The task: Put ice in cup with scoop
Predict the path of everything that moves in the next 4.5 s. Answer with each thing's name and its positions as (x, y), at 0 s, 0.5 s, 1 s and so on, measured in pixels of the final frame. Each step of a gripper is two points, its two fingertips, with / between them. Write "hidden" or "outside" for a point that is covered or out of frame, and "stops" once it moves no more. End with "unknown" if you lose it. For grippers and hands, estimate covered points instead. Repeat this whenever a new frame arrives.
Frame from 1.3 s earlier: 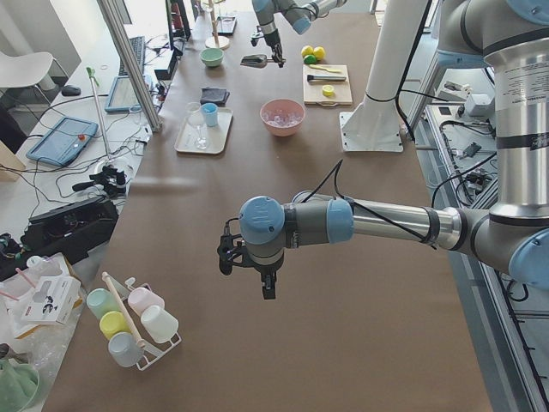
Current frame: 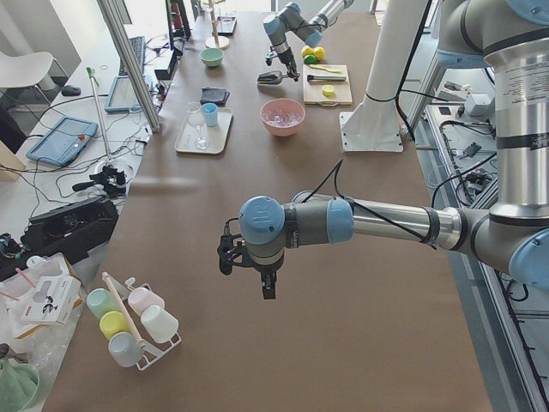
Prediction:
robot's right gripper: (297, 80)/(297, 77) (296, 81)/(297, 79) (295, 84)/(296, 75) (285, 74)/(286, 64) (268, 51)/(269, 42) (267, 25)/(267, 16) (275, 8)/(275, 1) (278, 5)/outside stops

